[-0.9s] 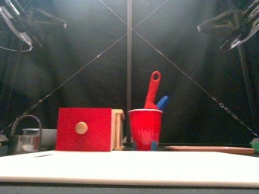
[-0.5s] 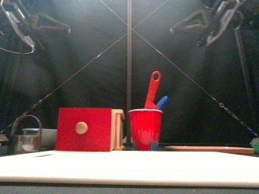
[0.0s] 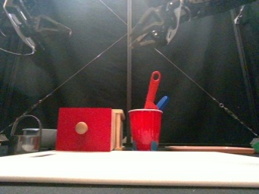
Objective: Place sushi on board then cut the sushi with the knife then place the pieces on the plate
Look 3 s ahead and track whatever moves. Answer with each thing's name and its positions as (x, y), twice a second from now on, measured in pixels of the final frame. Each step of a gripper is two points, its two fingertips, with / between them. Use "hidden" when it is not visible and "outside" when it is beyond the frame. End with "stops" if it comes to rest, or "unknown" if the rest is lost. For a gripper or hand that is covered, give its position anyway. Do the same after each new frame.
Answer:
left gripper: (71, 33)/(44, 50) (69, 39)/(42, 55) (68, 45)/(43, 62) (68, 50)/(46, 68) (67, 54)/(46, 71) (67, 57)/(45, 72) (67, 58)/(45, 73)
right gripper: (129, 36)/(131, 47) (103, 69)/(107, 76) (91, 95)/(95, 98) (90, 107)/(93, 110) (89, 112)/(90, 115) (88, 110)/(89, 113) (88, 107)/(89, 109)

